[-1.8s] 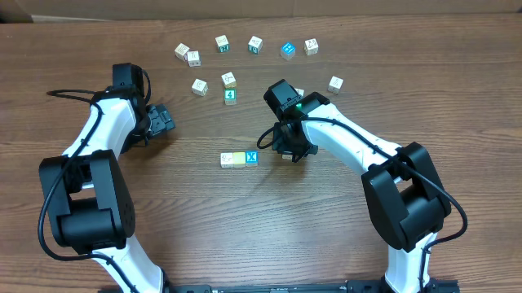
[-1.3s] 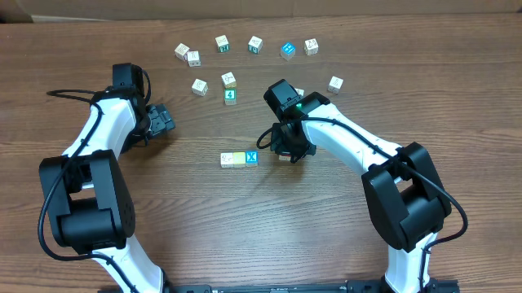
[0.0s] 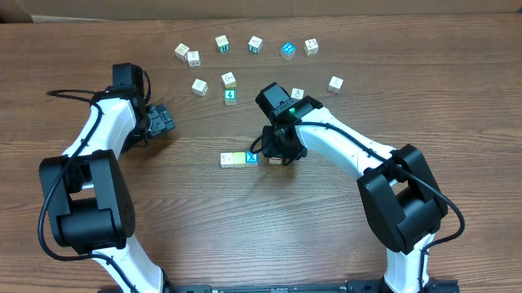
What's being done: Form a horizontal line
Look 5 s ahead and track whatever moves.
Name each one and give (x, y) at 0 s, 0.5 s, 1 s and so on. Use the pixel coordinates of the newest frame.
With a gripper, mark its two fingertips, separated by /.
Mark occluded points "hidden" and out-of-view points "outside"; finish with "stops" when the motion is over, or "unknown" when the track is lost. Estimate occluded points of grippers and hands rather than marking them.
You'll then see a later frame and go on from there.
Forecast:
robot's right gripper: (269, 152)/(283, 153) (271, 140)/(286, 141) (282, 138)/(296, 140) (290, 140)/(295, 141) (296, 143)/(296, 143) (294, 146)/(294, 146) (288, 149)/(288, 149) (283, 151)/(283, 151) (286, 151)/(286, 151) (284, 152)/(284, 153) (280, 154)/(280, 154)

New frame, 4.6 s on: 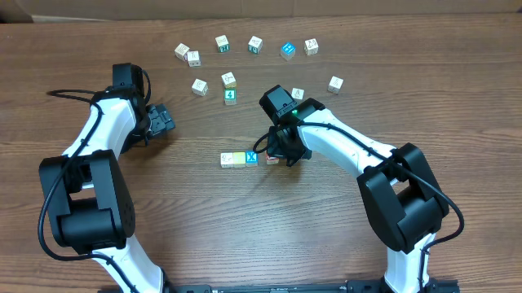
robot's right gripper: (284, 152)/(284, 152) (279, 154)/(279, 154) (276, 153)/(276, 153) (275, 153)/(276, 153) (274, 154)/(274, 154) (272, 154)/(273, 154) (274, 153)/(275, 153) (283, 150)/(284, 150) (288, 140)/(315, 144) (288, 134)/(323, 139) (288, 133)/(324, 139)

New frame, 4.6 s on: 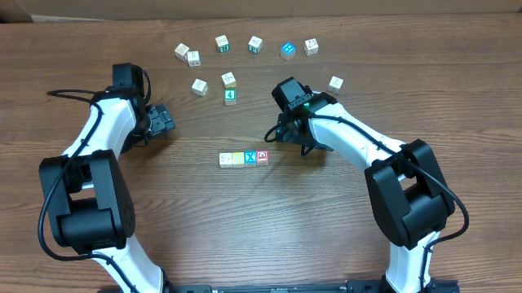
robot's left gripper: (132, 144)/(165, 127) (132, 144)/(165, 127) (132, 144)/(165, 127) (132, 144)/(165, 127) (132, 144)/(165, 127) (132, 144)/(165, 127) (132, 144)/(165, 127) (132, 144)/(165, 127) (126, 135)/(160, 117) (134, 126)/(170, 109) (160, 144)/(199, 133)

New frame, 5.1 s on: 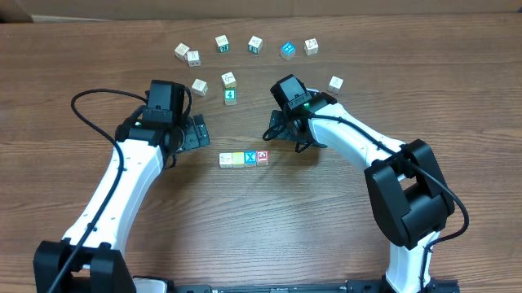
robot's left gripper: (159, 143)/(198, 132) (163, 139)/(200, 128) (169, 159)/(204, 149) (170, 160)/(205, 150) (174, 158)/(210, 153) (177, 161)/(213, 159) (176, 171)/(212, 171) (176, 172)/(212, 173) (178, 170)/(214, 173) (180, 177)/(215, 181) (178, 180)/(214, 184)

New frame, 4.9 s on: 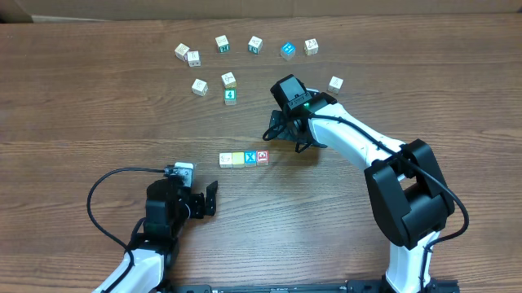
robot's left gripper: (179, 180)/(214, 184) (176, 181)/(212, 185) (174, 187)/(210, 189) (173, 189)/(209, 191) (172, 191)/(208, 193) (169, 195)/(206, 196) (165, 185)/(203, 187) (163, 179)/(202, 182) (160, 175)/(200, 178) (155, 170)/(197, 174) (154, 170)/(197, 174)

